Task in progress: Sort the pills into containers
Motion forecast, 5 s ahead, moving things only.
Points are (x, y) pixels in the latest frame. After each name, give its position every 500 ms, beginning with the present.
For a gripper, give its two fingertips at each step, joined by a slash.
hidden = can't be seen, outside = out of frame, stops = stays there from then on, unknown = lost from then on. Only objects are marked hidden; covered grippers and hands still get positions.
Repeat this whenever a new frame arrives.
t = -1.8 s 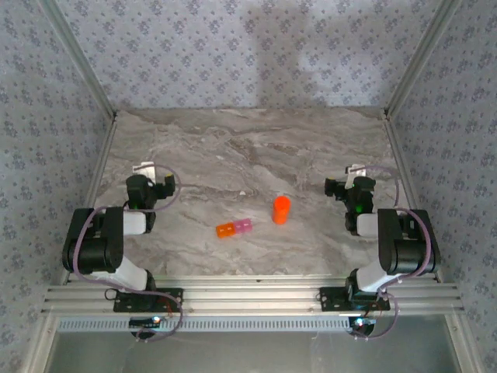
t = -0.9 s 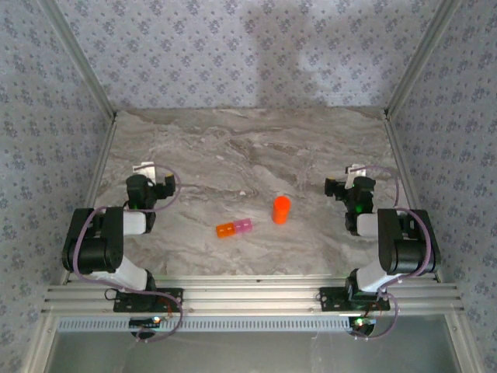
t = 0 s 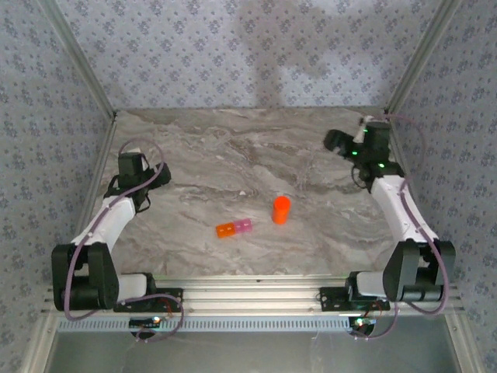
orange and pink pill organizer: (234, 228) (234, 228) (234, 228) (234, 228) (234, 228) (234, 227) (234, 226) (233, 216) (235, 207) stops
robot's left gripper: (137, 180)/(162, 170) (138, 188)/(163, 175) (137, 186)/(160, 170) (139, 185)/(161, 169) (139, 185)/(162, 169) (140, 186)/(162, 170) (141, 185)/(164, 170) (142, 185)/(164, 170) (144, 185)/(165, 169) (146, 184)/(165, 165) (151, 188)/(169, 168)
robot's right gripper: (330, 137)/(353, 147) (240, 193)/(261, 179) (233, 225)/(247, 204) (234, 237)/(245, 214) (228, 234)/(239, 211) (227, 233)/(238, 210) (236, 239)/(246, 216) (234, 222)/(247, 201) (234, 216)/(250, 198) (238, 219)/(251, 205) (235, 217)/(247, 204)

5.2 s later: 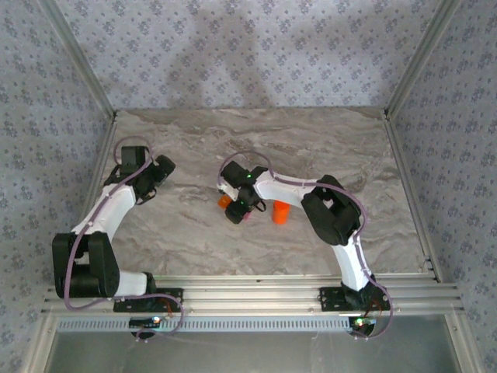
orange and pink pill organizer: (235, 207) (235, 207) (237, 207) (245, 180) (240, 170) (239, 169) (239, 169) (238, 169) (238, 169) (238, 178) (238, 186)
robot's left gripper: (152, 187)/(169, 167) (159, 184)/(176, 164) (173, 183)/(191, 165) (191, 172)/(208, 157) (212, 158)/(225, 143) (224, 157)/(237, 142) (227, 157)/(240, 142) (230, 156)/(242, 141) (235, 151)/(247, 136) (234, 149)/(246, 134) (190, 145)/(202, 128)
robot's right gripper: (235, 217)/(247, 205) (236, 217)/(247, 205) (239, 215)/(245, 208) (243, 188)/(250, 185) (237, 178)/(245, 176) (236, 176)/(244, 174) (235, 176)/(243, 174) (236, 176)/(243, 174) (234, 176)/(242, 174) (237, 177)/(245, 175) (239, 188)/(247, 185)

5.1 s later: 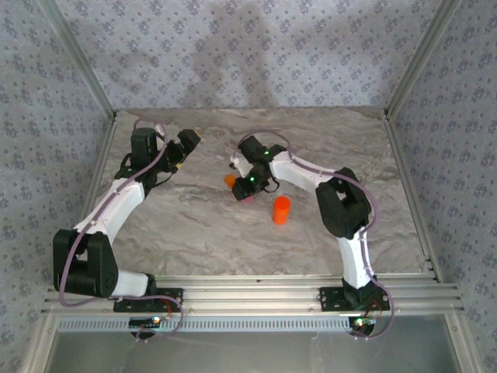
orange and pink pill organizer: (238, 189) (230, 206) (233, 207) (237, 201) (239, 196) stops
robot's left gripper: (186, 156)/(199, 138) (186, 167)/(199, 149) (187, 166)/(200, 149) (188, 166)/(201, 149) (189, 169)/(207, 154) (196, 185)/(221, 184) (200, 189)/(225, 193) (205, 192)/(229, 200) (206, 194)/(229, 203) (207, 197)/(230, 207) (201, 195)/(225, 203)
robot's right gripper: (237, 197)/(245, 193) (234, 215)/(240, 209) (235, 217)/(244, 208) (250, 209)/(260, 198) (254, 186)/(268, 180) (248, 190)/(264, 184) (246, 191)/(262, 186) (243, 192)/(258, 187) stops

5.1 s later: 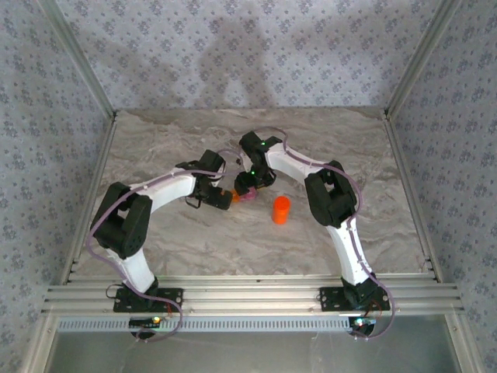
robot's left gripper: (200, 195)/(224, 203) (199, 186)/(223, 191) (198, 182)/(223, 186) (198, 184)/(223, 185) (200, 184)/(224, 184) (201, 176)/(226, 175) (192, 162)/(217, 158) (187, 164)/(210, 156) (202, 178)/(223, 172) (219, 190)/(240, 187) (227, 193)/(249, 191)
robot's right gripper: (242, 194)/(257, 189) (242, 195)/(256, 190) (241, 195)/(256, 190) (241, 195)/(256, 190) (242, 195)/(256, 190) (243, 194)/(258, 190) (249, 184)/(264, 182) (259, 173)/(276, 173) (272, 174)/(290, 174) (280, 177)/(299, 179) (286, 181)/(305, 184)

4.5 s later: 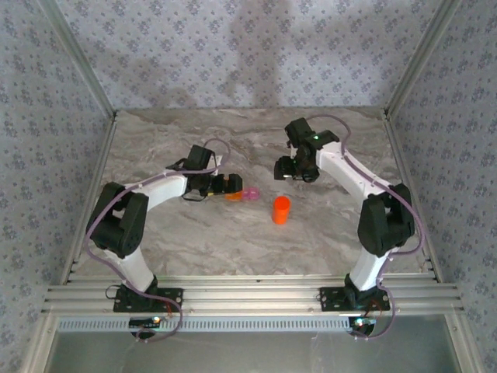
orange pill bottle: (280, 210) (280, 210) (280, 210) (280, 210) (280, 210) (280, 210) (280, 207) (278, 187) (277, 160) (275, 152) (267, 153)
robot's left gripper: (220, 190)/(240, 187) (228, 193)/(249, 191) (229, 188)/(251, 186) (208, 166)/(230, 162) (205, 169)/(226, 164) (205, 170)/(226, 166) (201, 174)/(223, 170) (201, 170)/(223, 169) (218, 162)/(237, 169) (241, 150)/(256, 165) (253, 150)/(265, 169)
robot's right gripper: (280, 177)/(299, 179) (286, 181)/(305, 184) (285, 181)/(304, 184) (278, 194)/(299, 192) (271, 207)/(292, 203) (274, 211)/(291, 208) (276, 211)/(289, 208) (274, 186)/(288, 185) (273, 161)/(286, 161) (274, 149)/(285, 153) (267, 150)/(277, 154)

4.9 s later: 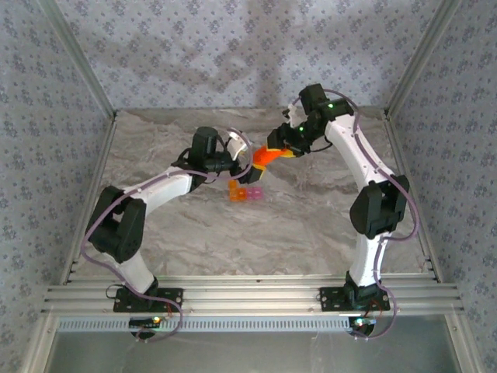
orange pill bottle: (268, 153) (264, 154) (260, 154) (259, 155) (260, 150) (261, 143) (260, 140) (261, 137) (261, 137) (257, 130) (255, 126)
robot's left gripper: (252, 149)/(264, 168) (255, 150)/(264, 166) (255, 152)/(264, 166) (256, 154)/(264, 166) (257, 156)/(264, 166) (259, 153)/(266, 161) (253, 148)/(262, 155) (255, 144)/(263, 151) (255, 146)/(263, 152) (257, 143)/(264, 148) (252, 137)/(260, 142)
robot's right gripper: (268, 150)/(279, 154) (261, 151)/(271, 155) (259, 151)/(269, 156) (259, 151)/(269, 156) (260, 150)/(270, 155) (263, 141)/(274, 147) (284, 128)/(297, 141) (271, 114)/(285, 128) (260, 119)/(270, 129) (261, 116)/(267, 121) (274, 105)/(286, 117)

